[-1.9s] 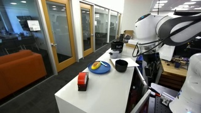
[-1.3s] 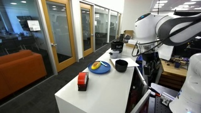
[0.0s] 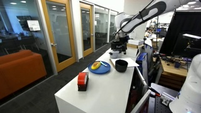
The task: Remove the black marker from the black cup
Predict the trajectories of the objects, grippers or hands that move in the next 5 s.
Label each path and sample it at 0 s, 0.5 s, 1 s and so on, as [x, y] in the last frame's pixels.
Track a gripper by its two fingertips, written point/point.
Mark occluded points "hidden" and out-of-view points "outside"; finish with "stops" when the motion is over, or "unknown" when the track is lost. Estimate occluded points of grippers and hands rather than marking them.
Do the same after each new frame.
gripper: [126, 50]/[125, 54] [119, 54]/[122, 58] [120, 55]/[123, 59] [121, 55]/[124, 59] [121, 55]/[124, 59] [120, 55]/[124, 59] [119, 57]/[122, 61] [120, 58]/[123, 62] [120, 59]/[124, 63] [120, 60]/[123, 63] [118, 60]/[121, 64]

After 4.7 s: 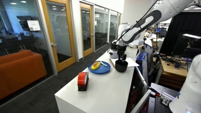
black and white marker: hidden hidden hidden hidden hidden hidden [121, 64] [119, 59] [117, 63] [116, 68] [116, 73]
gripper: [119, 60]/[122, 63] [118, 61]/[121, 64] [118, 62]/[121, 65] [120, 64]/[123, 67] [122, 67]/[123, 69] [122, 67]/[123, 68] [120, 63]/[121, 64] [118, 59]/[119, 60] [116, 58]/[116, 59] [113, 64]/[114, 65] [117, 73]/[117, 75]

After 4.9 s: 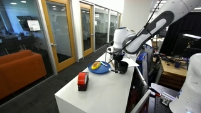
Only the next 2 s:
black and white marker: [115, 71] [118, 78] stops
gripper: [116, 71]/[116, 72] [118, 77]/[119, 79] [118, 76]/[119, 80] [117, 73]/[119, 79] [115, 67]/[116, 73]

